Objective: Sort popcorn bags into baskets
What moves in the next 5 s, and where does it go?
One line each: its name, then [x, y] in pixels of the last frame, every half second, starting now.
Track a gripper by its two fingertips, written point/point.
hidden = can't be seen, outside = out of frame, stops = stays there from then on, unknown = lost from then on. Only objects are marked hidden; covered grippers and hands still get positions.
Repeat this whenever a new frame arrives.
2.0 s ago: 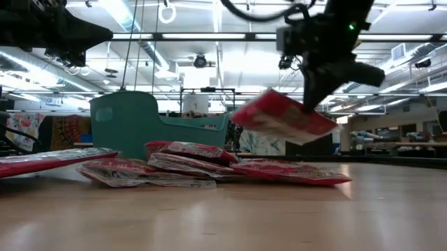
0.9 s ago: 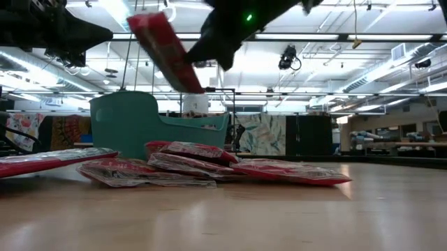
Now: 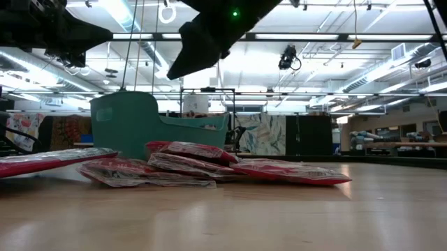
red popcorn bag: [192, 152] [192, 152] [192, 152] [194, 153] [197, 154] [200, 154] [198, 140] [187, 103] [184, 84] [177, 99] hidden
robot's right gripper: [169, 75]/[175, 72] [186, 92]/[192, 86] [190, 91]/[197, 84] [190, 159]/[194, 134] [177, 137]/[186, 123] [194, 161]/[200, 147] [197, 152]/[198, 152] [177, 60]/[178, 60] [174, 14]/[175, 14] [176, 73]/[177, 73] [155, 75]/[158, 76]

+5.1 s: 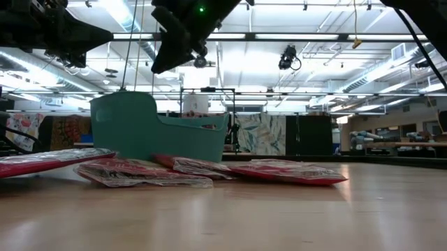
red popcorn bag: [287, 172] [287, 172] [287, 172] [287, 172] [287, 172] [288, 171] [291, 168] [263, 151] [234, 134] [186, 80] [170, 78]
robot's right gripper: [154, 72]/[157, 72] [170, 86]/[173, 87] [266, 131]/[264, 131] [305, 144]/[299, 138] [264, 147]/[264, 147] [254, 147]/[258, 150] [262, 165]/[266, 166] [266, 170]/[267, 170] [225, 108]/[225, 108] [184, 33]/[184, 33] [172, 30]/[172, 30]

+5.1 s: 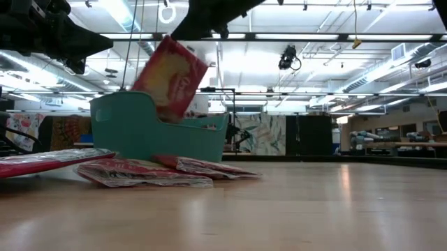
red popcorn bag: [168, 80] [175, 98] [175, 127] stops
red popcorn bag: [46, 161] [46, 161] [46, 161] [46, 161] [46, 161] [46, 161] [46, 161] [46, 161] [46, 161] [46, 162] [61, 145]
robot's left gripper: [111, 43]/[111, 42] [111, 43]/[111, 42] [111, 43]/[111, 42] [111, 41]/[111, 41] outside [67, 37]/[64, 35] [20, 67]/[9, 63] [28, 108]/outside [25, 139]/outside [40, 150]/[3, 167] [16, 159]/[14, 160]
robot's right gripper: [172, 36]/[173, 36] [180, 57]/[182, 58] [178, 68]/[183, 73] [180, 66]/[187, 70] [201, 93]/[206, 91] [242, 60]/[246, 58] [221, 33]/[226, 34] [214, 45]/[220, 45] [213, 45]/[219, 45] stops

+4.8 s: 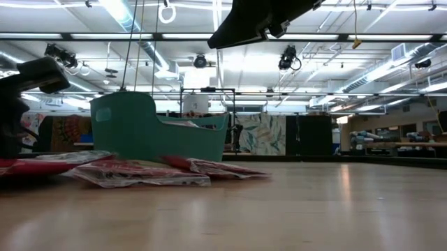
red popcorn bag: [46, 163] [82, 117] [119, 70] [155, 24] [167, 78] [176, 122] [176, 122] [175, 123] [175, 124] stops
robot's left gripper: [26, 158]/[13, 164] [21, 117]/[21, 117] [59, 28]/[59, 28] [132, 22]/[132, 21] [145, 77]/[145, 77] [151, 71]/[151, 68] [130, 71]/[117, 63] [88, 108]/[63, 103] [69, 112]/[43, 108] [108, 111]/[85, 116] [124, 141]/[99, 156]
robot's right gripper: [210, 45]/[216, 46] [209, 45]/[215, 46] [210, 46]/[216, 46] [213, 46]/[219, 46] [213, 46]/[220, 46] [214, 48]/[220, 48] [218, 63]/[224, 64] [188, 111]/[195, 109] [195, 121]/[201, 119] [216, 68]/[222, 66] [234, 36]/[241, 35]

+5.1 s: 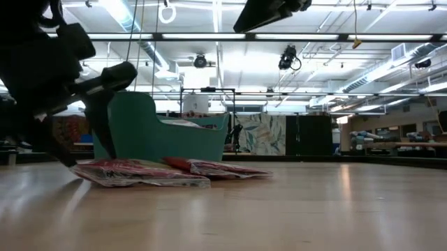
red popcorn bag: [137, 174] [137, 168] [165, 75] [173, 63] [172, 105] [181, 120] stops
red popcorn bag: [215, 169] [222, 169] [224, 169] [226, 169] stops
robot's left gripper: [125, 145]/[100, 160] [122, 157]/[117, 161] [115, 81]/[113, 81] [150, 73]/[150, 73] [149, 94]/[151, 94] [149, 65]/[147, 62] [130, 36]/[124, 29] [121, 25]/[112, 18] [99, 29]/[84, 26] [111, 28]/[101, 24] [111, 26]/[101, 22]
robot's right gripper: [236, 32]/[242, 31] [238, 23]/[245, 24] [251, 31]/[258, 32] [256, 24]/[263, 24] [249, 36]/[256, 37] [229, 53]/[235, 55] [209, 51]/[215, 54] [182, 70]/[190, 72] [176, 65]/[186, 70] [170, 96]/[180, 99] [203, 130]/[212, 130]

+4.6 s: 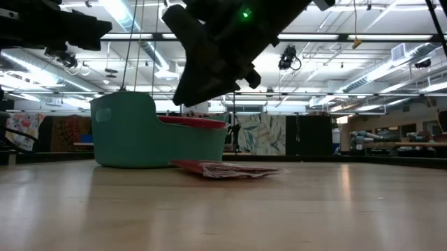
red popcorn bag: [226, 169] [230, 169] [240, 167] [261, 166] [265, 166] [265, 166] [265, 166] [265, 166] [265, 166] [265, 165] [268, 162]
robot's right gripper: [175, 100]/[185, 102] [209, 138]/[218, 138] [255, 166]/[263, 162] [277, 167]/[284, 162] [256, 145]/[263, 141] [251, 141]/[259, 137] [245, 144]/[253, 141] [234, 141]/[242, 139] [227, 140]/[238, 137] [259, 167]/[267, 156] [270, 171]/[272, 169]

